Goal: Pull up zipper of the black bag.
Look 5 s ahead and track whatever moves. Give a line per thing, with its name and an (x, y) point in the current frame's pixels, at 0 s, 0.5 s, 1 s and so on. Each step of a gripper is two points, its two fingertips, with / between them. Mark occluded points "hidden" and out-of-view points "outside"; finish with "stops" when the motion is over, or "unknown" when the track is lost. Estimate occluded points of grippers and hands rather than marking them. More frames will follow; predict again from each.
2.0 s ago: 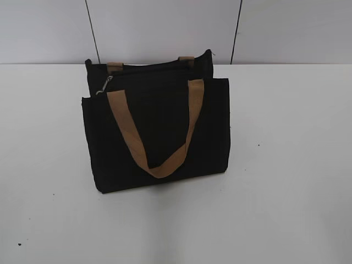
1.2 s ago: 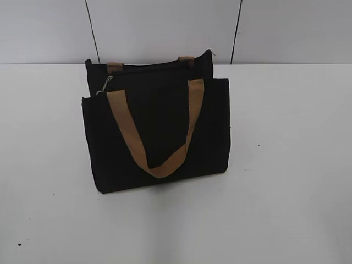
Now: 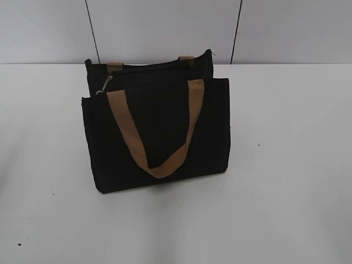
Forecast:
black tote bag with tan handles: (157, 124) (157, 124) (157, 124) (157, 124) (157, 124) (157, 124) (157, 124) (149, 120) (142, 121) stops
robot's left gripper: outside (37, 90)/(55, 97) (81, 132)/(94, 139) (96, 130)/(103, 134) (99, 129)/(104, 132) (101, 130)/(102, 130) (73, 64)/(75, 65) (37, 35)/(39, 36) (35, 24)/(37, 25) (43, 29)/(45, 30) (43, 31)/(45, 32)
robot's right gripper: outside outside outside outside outside outside outside outside outside (218, 62)/(249, 61) (93, 57)/(117, 60)

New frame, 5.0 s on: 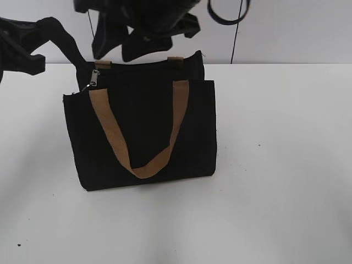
robot's left gripper: (43, 31)/(45, 32) (46, 35)/(47, 36) (46, 34)/(48, 35) (45, 41)/(46, 41) (46, 51)/(48, 51) (47, 46)/(48, 46) (47, 43)/(49, 43) stops
robot's right gripper: (96, 53)/(121, 56) (76, 77)/(98, 81) (78, 85)/(90, 88) (87, 79)/(87, 79) (97, 56)/(100, 56) (76, 85)/(94, 87) (85, 87)/(87, 88) (92, 74)/(92, 74) (86, 74)/(95, 75) (73, 84)/(97, 90) (89, 85)/(89, 85)

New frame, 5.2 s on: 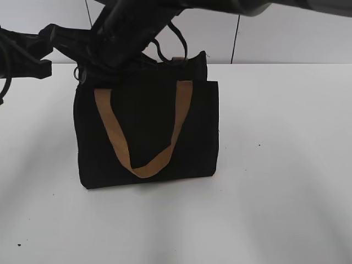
black tote bag with tan handles: (145, 122) (141, 123) (141, 123) (141, 123) (144, 119) (146, 116) (137, 120) (131, 121) stops
robot's left gripper: (47, 43)/(49, 43) (47, 45)/(48, 45) (45, 54)/(47, 54) (45, 53)/(47, 54) (46, 51)/(47, 52) (42, 66)/(44, 66) (12, 81)/(14, 82) (9, 81)/(11, 81) outside/(20, 140) outside outside
robot's right gripper: (90, 80)/(90, 80) (107, 70)/(107, 70) (108, 66)/(112, 66) (88, 82)/(108, 81) (96, 90)/(97, 89) (121, 57)/(121, 57) (169, 72)/(169, 72) (192, 65)/(192, 65) (189, 54)/(210, 45) (227, 2)/outside outside

